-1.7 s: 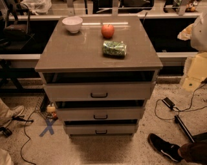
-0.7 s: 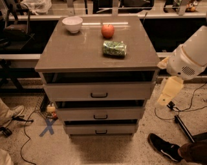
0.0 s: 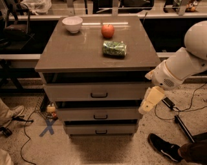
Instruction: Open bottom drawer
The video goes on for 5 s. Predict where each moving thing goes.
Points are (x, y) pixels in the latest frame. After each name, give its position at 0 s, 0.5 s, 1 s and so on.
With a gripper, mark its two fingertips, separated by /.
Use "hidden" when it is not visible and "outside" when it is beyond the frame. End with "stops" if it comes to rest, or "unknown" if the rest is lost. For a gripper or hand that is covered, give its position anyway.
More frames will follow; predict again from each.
robot gripper with yellow fingers: (141, 112)/(145, 76) (130, 124)/(138, 91) (122, 131)/(132, 101) (114, 136)/(126, 108) (106, 141)/(121, 115) (105, 144)/(121, 122) (104, 147)/(119, 127) (103, 150)/(118, 131) (101, 151)/(115, 131) (101, 151)/(115, 130) (107, 152)/(117, 128)

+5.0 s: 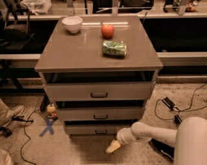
robot gripper with yellow fingers: (107, 152)/(117, 128) (110, 151)/(118, 127) (111, 150)/(118, 125) (113, 148)/(118, 123) (115, 147)/(118, 121) (115, 145)/(117, 121) (115, 142)/(118, 122) (115, 138)/(118, 124) (116, 135)/(117, 126) (116, 135)/(117, 127) (116, 135)/(116, 129)

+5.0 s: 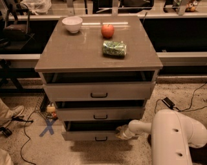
grey drawer with black handle: (101, 131) (101, 131) (101, 131) (101, 131) (101, 131) (101, 131) (101, 132) (101, 134) (101, 135) stops
robot gripper with yellow fingers: (116, 135)/(116, 129) (116, 142)/(118, 126) (116, 148)/(119, 123) (117, 149)/(119, 123) (118, 150)/(117, 124) (116, 145)/(116, 127) (115, 140)/(115, 130) (115, 143)/(115, 133) (116, 144)/(116, 134) (116, 146)/(116, 136) (116, 147)/(116, 137)

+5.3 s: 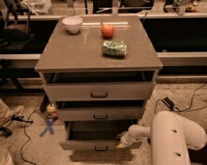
grey drawer with black handle: (101, 136) (101, 136) (101, 136) (101, 137) (101, 139) (101, 140) (101, 141) stops
robot gripper with yellow fingers: (116, 147)/(116, 137) (117, 152)/(117, 135) (119, 158)/(118, 130) (119, 161)/(118, 134) (118, 161)/(118, 139) (118, 159)/(118, 143) (117, 158)/(118, 148) (117, 158)/(118, 148) (117, 158)/(117, 148) (119, 160)/(118, 146) (124, 164)/(121, 141)

